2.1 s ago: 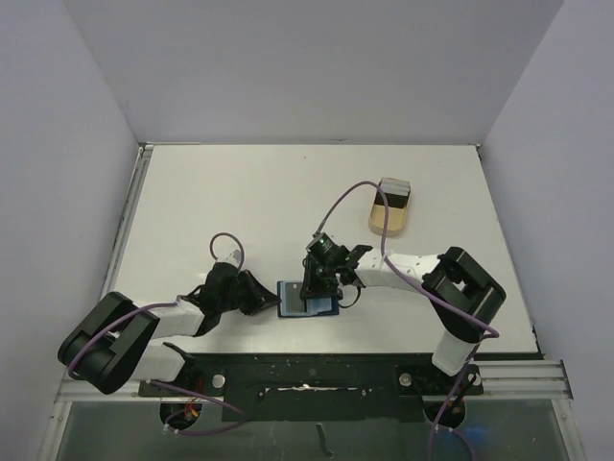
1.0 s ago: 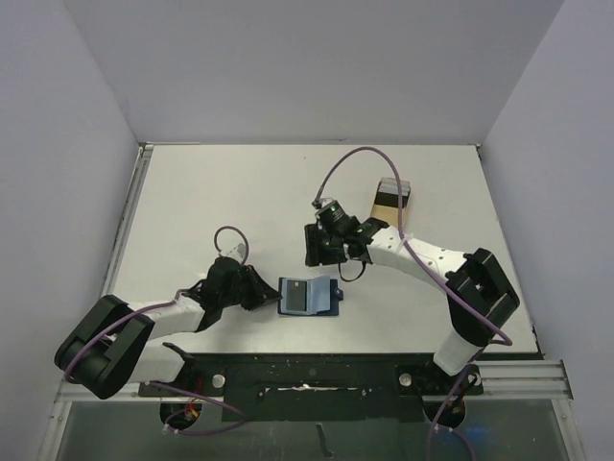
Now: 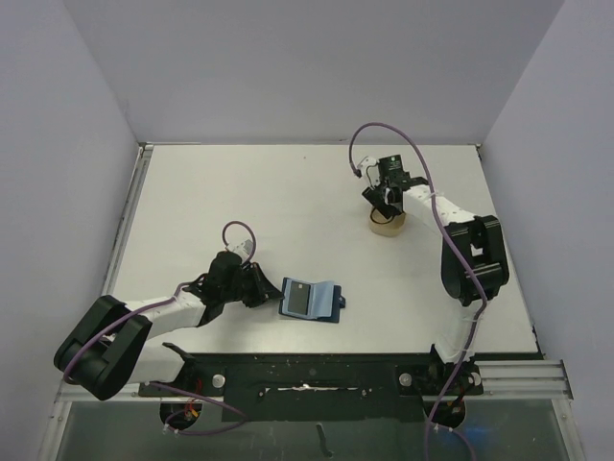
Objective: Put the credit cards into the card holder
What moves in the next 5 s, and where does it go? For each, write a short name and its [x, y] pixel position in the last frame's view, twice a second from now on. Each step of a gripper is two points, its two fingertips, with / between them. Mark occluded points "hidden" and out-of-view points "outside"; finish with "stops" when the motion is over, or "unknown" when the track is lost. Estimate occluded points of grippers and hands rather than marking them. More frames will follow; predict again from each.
black credit card: hidden hidden hidden hidden hidden hidden [330, 232] [303, 259] [292, 264] [287, 274] [290, 285]
robot's left gripper: [283, 296]/[283, 296] [284, 296]/[284, 296] [284, 297]/[284, 297] [284, 297]/[284, 297] [283, 297]/[283, 297] [272, 289]/[280, 285] [277, 269]/[285, 265] [284, 254]/[288, 252] [284, 253]/[284, 253] [278, 265]/[278, 265] [281, 278]/[281, 278]
robot's right gripper: [388, 209]/[399, 199] [393, 199]/[403, 188] [393, 196]/[401, 185] [397, 189]/[399, 186] [394, 190]/[394, 190] [372, 198]/[372, 198] [334, 241]/[334, 241] [306, 266]/[306, 266] [301, 270]/[304, 269] [312, 274]/[318, 274] [315, 293]/[318, 293]

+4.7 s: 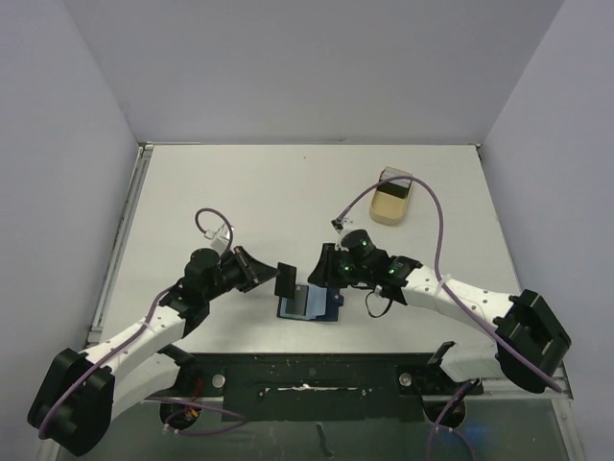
black credit card: [286, 279] [294, 291] [300, 299] [302, 300] [303, 298] [303, 300] [307, 298] [310, 299] [311, 300] [316, 302] [321, 303]
robot's left gripper: [278, 271]/[278, 271] [288, 283]/[288, 283] [294, 289]/[294, 289] [298, 291]/[298, 291] [298, 285]/[298, 285] [298, 291]/[298, 291] [302, 288]/[302, 288] [306, 289]/[306, 289] [306, 290]/[306, 290] [311, 292]/[311, 292] [315, 292]/[315, 292]
robot's right gripper: [309, 280]/[313, 280] [319, 295]/[322, 295] [323, 296]/[326, 296] [325, 299]/[328, 299] [326, 299]/[329, 299] [327, 300]/[329, 300] [328, 300]/[330, 300] [332, 300]/[336, 300] [339, 303]/[342, 303] stops

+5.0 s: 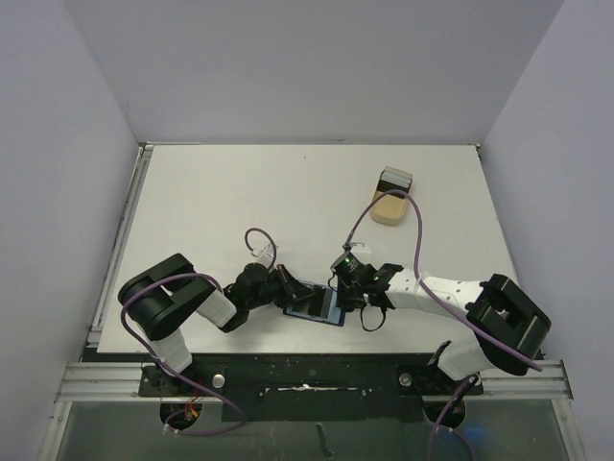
robot's left gripper: [314, 292]/[314, 292] [315, 293]/[318, 291] [319, 296]/[319, 296] [320, 295]/[324, 294] [302, 289]/[310, 287] [272, 285]/[280, 280] [270, 295]/[278, 290] [268, 299]/[276, 295] [277, 295]/[279, 294] [279, 290]/[282, 288] [271, 294]/[275, 291]
robot's right gripper: [338, 303]/[342, 303] [340, 298]/[346, 299] [344, 306]/[350, 307] [341, 303]/[346, 304] [335, 297]/[342, 298] [322, 286]/[341, 288] [319, 290]/[337, 289] [329, 297]/[344, 297] [331, 295]/[345, 295] [325, 287]/[346, 288] [308, 282]/[336, 279]

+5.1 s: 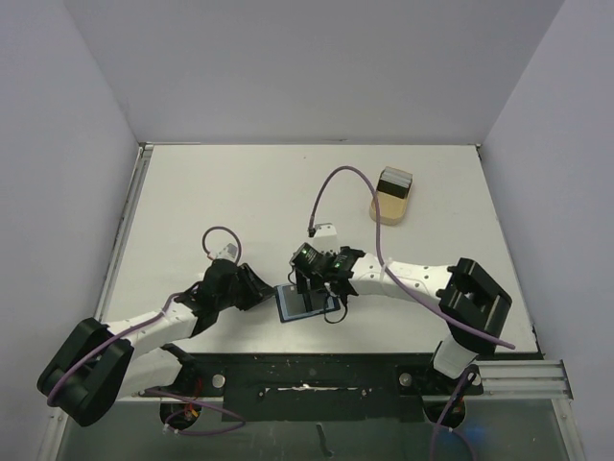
blue card holder: [307, 300] [307, 300] [312, 300] [315, 299] [319, 298] stops
black credit card: [318, 298] [318, 298] [322, 298] [326, 297] [330, 297] stops
dark gray credit card: [295, 302] [295, 302] [299, 302] [303, 300] [306, 298] [308, 297] [310, 296] stops
robot's left gripper: [271, 294]/[275, 291] [270, 293]/[274, 291] [273, 298]/[279, 294] [283, 294]/[289, 290] [287, 291]/[291, 288] [296, 292]/[299, 290] stops
robot's right gripper: [307, 283]/[336, 280] [305, 290]/[334, 284] [312, 291]/[335, 288] [318, 290]/[337, 288] [321, 289]/[340, 289] [322, 290]/[341, 289] [322, 291]/[342, 291] [317, 288]/[344, 288] [305, 286]/[331, 287] [302, 291]/[328, 291] [310, 294]/[334, 295]

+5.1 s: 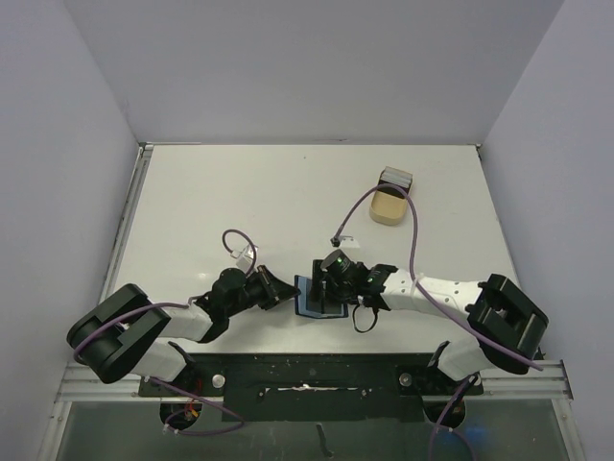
robot's left gripper: [299, 291]/[299, 291] [299, 290]/[299, 290] [298, 291]/[300, 290] [299, 291]/[300, 291] [302, 290]/[302, 290] [306, 291]/[306, 291] [309, 289]/[309, 289] [305, 285]/[305, 285] [306, 281]/[306, 281] [316, 279]/[316, 279] [302, 279]/[302, 279]
robot's right gripper: [313, 294]/[337, 295] [322, 292]/[336, 292] [324, 293]/[327, 293] [320, 292]/[324, 293] [314, 292]/[317, 292] [313, 292]/[316, 292] [318, 291]/[328, 291] [329, 290]/[339, 291] [329, 292]/[336, 292] [328, 290]/[335, 290] [334, 266]/[355, 266]

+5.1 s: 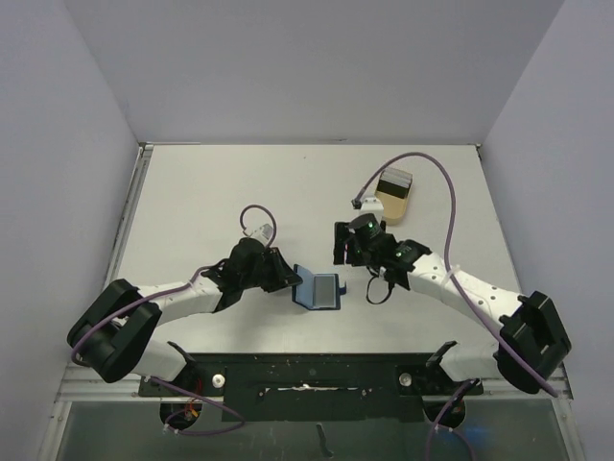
robot's left gripper: [300, 280]/[301, 280] [291, 286]/[295, 285] [292, 286]/[293, 286] [294, 288]/[295, 288] stops
robot's right gripper: [337, 252]/[360, 251] [374, 201]/[396, 194] [387, 195]/[406, 183] [392, 188]/[404, 178] [398, 186]/[403, 182] [400, 184]/[402, 182] [398, 182]/[405, 177] [397, 183]/[408, 174] [398, 184]/[407, 176] [403, 180]/[404, 179] [402, 180]/[402, 180]

